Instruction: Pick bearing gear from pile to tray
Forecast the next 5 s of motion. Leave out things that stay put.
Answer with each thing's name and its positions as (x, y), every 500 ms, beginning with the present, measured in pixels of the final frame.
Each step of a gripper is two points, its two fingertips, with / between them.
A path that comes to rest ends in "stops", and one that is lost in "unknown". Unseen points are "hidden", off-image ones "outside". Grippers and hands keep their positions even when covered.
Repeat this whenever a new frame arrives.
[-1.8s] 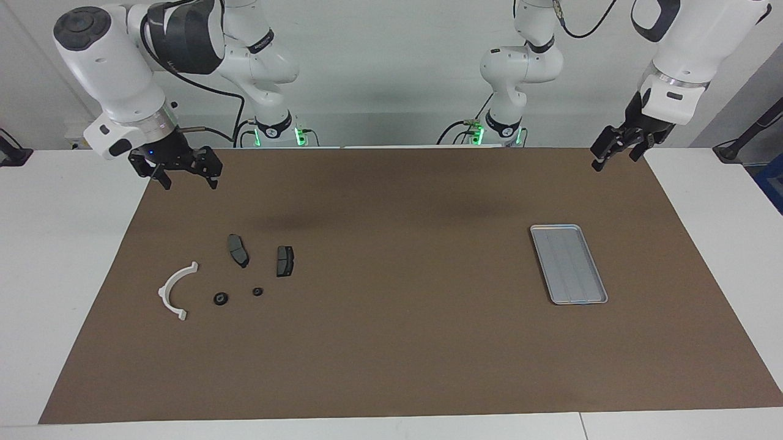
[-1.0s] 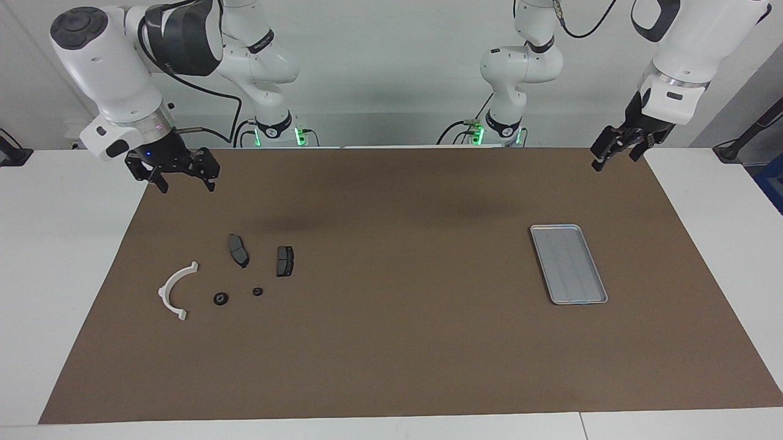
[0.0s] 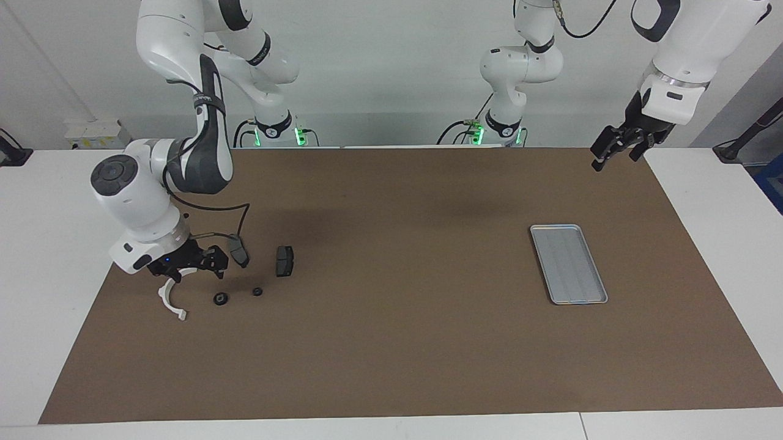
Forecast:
larger black bearing gear: (220, 298) (220, 298) (220, 298) (220, 298) (222, 298) (283, 271) (376, 230) (407, 243) (410, 255) (406, 261) (405, 262)
robot's left gripper: (599, 167)/(633, 158) (599, 167)/(633, 158) (599, 167)/(633, 158) (599, 167)/(633, 158) (599, 167)/(633, 158) (599, 167)/(633, 158) (599, 167)/(633, 158) (599, 167)/(633, 158) (597, 167)/(632, 158) (588, 168)/(623, 159) (553, 182)/(579, 168)
robot's right gripper: (185, 287)/(223, 284) (193, 296)/(230, 292) (199, 297)/(235, 294) (207, 298)/(239, 294) (217, 299)/(230, 298) (239, 267)/(255, 266) (382, 226)/(397, 226) (406, 251)/(419, 251) (403, 260)/(415, 260) (400, 263)/(414, 262) (341, 273)/(379, 271)

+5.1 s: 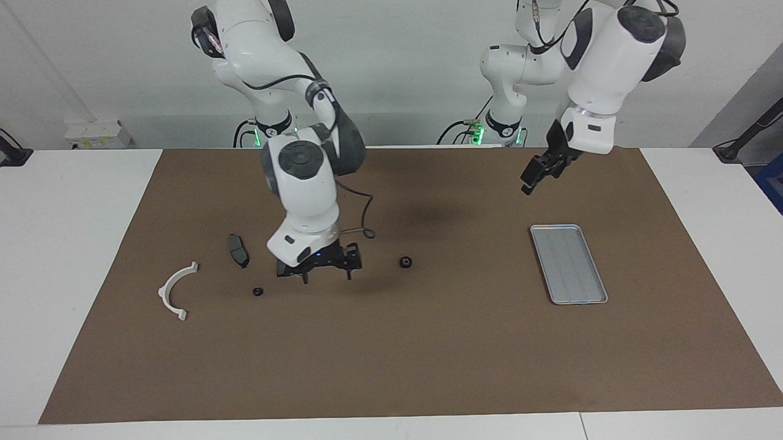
larger black bearing gear: (405, 262) (405, 262) (405, 262) (405, 262) (405, 262) (404, 262) (409, 261) (460, 246) (532, 225) (558, 231) (559, 239)
smaller black bearing gear: (257, 291) (257, 291) (257, 291) (257, 291) (257, 291) (257, 291) (253, 290) (258, 277) (327, 249) (394, 238) (421, 253)
robot's left gripper: (532, 190)/(558, 175) (447, 259)/(469, 235) (407, 276)/(429, 254) (396, 271)/(418, 251) (402, 268)/(411, 259) (400, 268)/(409, 259) (406, 264)/(414, 256) (459, 250)/(467, 242) (537, 225)/(546, 219) (562, 238)/(571, 234) (557, 242)/(566, 238)
robot's right gripper: (310, 280)/(350, 276) (233, 289)/(273, 283) (237, 285)/(274, 279) (234, 287)/(270, 282) (240, 293)/(275, 287) (248, 292)/(273, 288) (251, 290)/(260, 288) (235, 276)/(246, 275) (345, 243)/(355, 242) (408, 234)/(418, 233) (416, 256)/(425, 255)

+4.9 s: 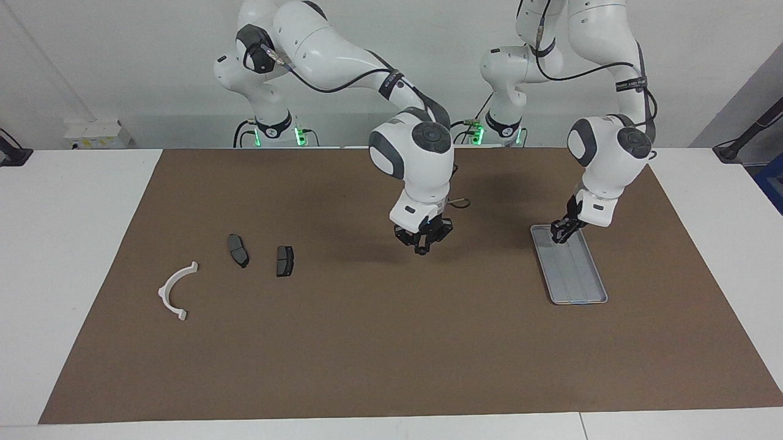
smaller black bearing gear: (422, 251) (416, 259) (414, 263) (414, 263) (414, 263) (414, 263) hidden hidden hidden hidden (406, 269)
robot's left gripper: (556, 241)/(565, 237) (555, 247)/(564, 243) (554, 247)/(565, 242) (556, 247)/(581, 235) (521, 251)/(546, 235) (438, 266)/(463, 247) (410, 282)/(433, 263) (407, 280)/(428, 261) (402, 277)/(423, 258) (404, 276)/(421, 261) (413, 273)/(418, 268)
robot's right gripper: (418, 252)/(426, 251) (414, 261)/(422, 260) (411, 263)/(420, 262) (400, 260)/(421, 257) (285, 283)/(327, 276) (158, 262)/(207, 252) (162, 210)/(207, 206) (166, 188)/(211, 185) stops

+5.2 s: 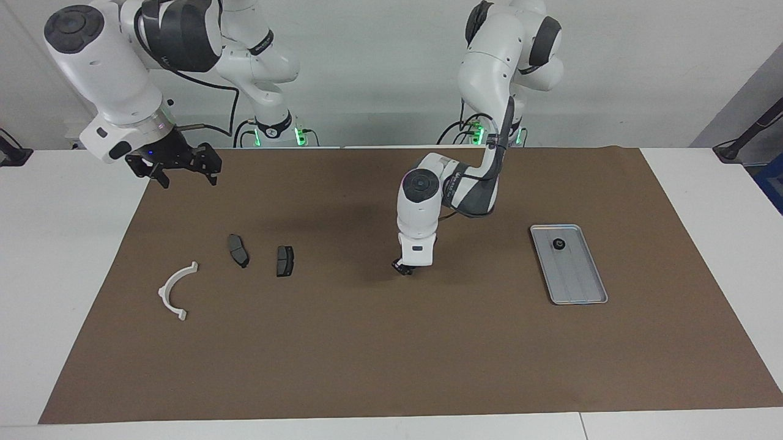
smaller black bearing gear: (406, 269) (513, 256) (571, 261) (572, 267) stops
robot's left gripper: (427, 271)/(433, 266) (516, 256)/(522, 251) (578, 265)/(584, 261) (571, 270)/(577, 267) (570, 275)/(576, 271) (565, 277)/(581, 267) (576, 260)/(600, 244) (595, 211)/(620, 196) (602, 179)/(631, 167) (593, 183)/(624, 172) (600, 187)/(634, 178)

